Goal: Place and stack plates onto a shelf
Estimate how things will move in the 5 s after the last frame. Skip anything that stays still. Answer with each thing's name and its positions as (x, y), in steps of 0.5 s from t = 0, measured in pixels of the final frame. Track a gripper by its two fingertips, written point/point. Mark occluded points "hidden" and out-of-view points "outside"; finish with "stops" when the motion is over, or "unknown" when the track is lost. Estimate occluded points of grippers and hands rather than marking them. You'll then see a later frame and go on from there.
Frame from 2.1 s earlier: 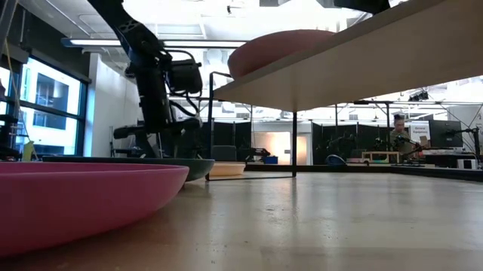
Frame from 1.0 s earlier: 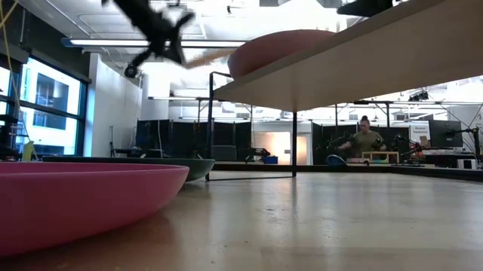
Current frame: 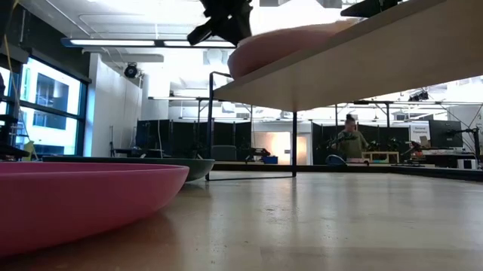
peach plate: (296, 38) (288, 39) (288, 49) stops
dark green plate: (128, 170) (128, 170) (128, 170) (128, 170) (128, 170) (128, 170) (128, 170) (128, 169) (129, 135) (143, 14) hidden
robot's left gripper: (253, 54)/(253, 54) (248, 59)/(252, 56) (240, 33)/(248, 23) outside outside (183, 23)/(185, 7) (91, 140)/(103, 132) (79, 172)/(93, 166) (94, 152)/(95, 152) (122, 33)/(122, 33) outside
robot's right gripper: (336, 5)/(341, 22) (336, 5)/(341, 22) outside/(336, 16) outside/(326, 20) outside/(322, 15) outside/(322, 15) outside/(324, 21) (324, 5)/(324, 25) outside/(323, 19) outside/(319, 2) outside

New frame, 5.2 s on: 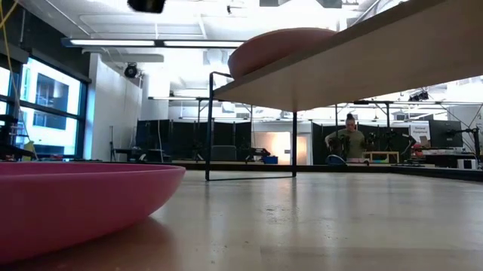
dark green plate: hidden hidden hidden hidden hidden (392, 0) (395, 1) (399, 7) (402, 16) stops
robot's left gripper: outside outside (271, 9)/(271, 9) outside outside outside outside outside outside outside outside
robot's right gripper: outside outside outside/(422, 5) outside outside (460, 1)/(460, 1) (465, 25)/(465, 25) (479, 34)/(478, 34) (470, 31)/(469, 50) (463, 26)/(458, 50) (462, 27)/(459, 49)

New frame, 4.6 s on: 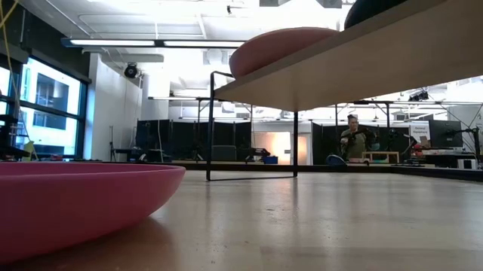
magenta plate: (68, 207) (68, 207) (68, 207) (68, 207) (68, 207) (68, 207) (68, 207) (68, 207) (83, 211) (121, 217) (128, 218)
robot's left gripper: outside outside outside outside outside (147, 13)/(145, 2) outside (7, 171)/outside outside (52, 99)/(52, 99) outside
robot's right gripper: (459, 29)/(453, 51) (456, 28)/(455, 49) (435, 31)/(438, 48) (415, 34)/(420, 46) (410, 63)/(410, 64) (385, 27)/(385, 27) (384, 25)/(384, 25) (382, 29)/(382, 29) (381, 31)/(381, 31) (383, 30)/(383, 31) outside

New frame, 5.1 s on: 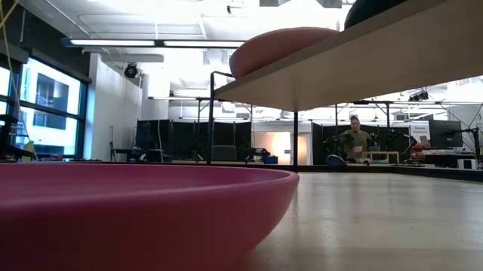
robot's left gripper: outside outside (246, 4)/outside outside outside outside outside outside outside outside outside
robot's right gripper: outside outside outside outside outside (444, 3)/(444, 3) (439, 24)/(439, 24) (450, 9)/(446, 30) outside outside/(378, 1) outside/(341, 7)

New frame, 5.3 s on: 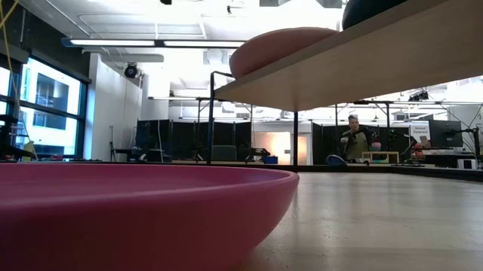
magenta plate: (128, 218) (128, 218) (128, 218) (128, 218) (128, 218) (134, 217) (134, 115) (141, 1) (166, 0) hidden hidden
robot's left gripper: outside outside (100, 8)/outside (23, 152)/(38, 134) (17, 166)/(33, 154) outside (34, 83)/(34, 82) (117, 20)/(117, 20) outside outside outside
robot's right gripper: outside outside outside/(342, 1) outside/(344, 9) outside/(345, 14) outside/(346, 16) outside/(347, 14) outside/(347, 14) outside/(347, 10) outside outside/(362, 1)

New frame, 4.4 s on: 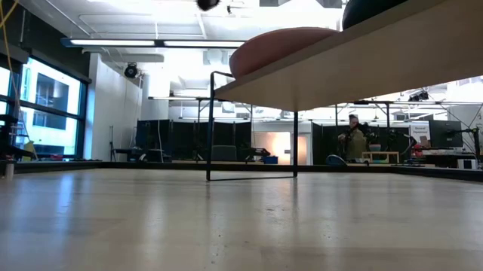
robot's right gripper: outside outside/(362, 0) outside/(362, 3) outside/(362, 4) outside/(358, 8) outside/(353, 1) outside outside outside outside outside

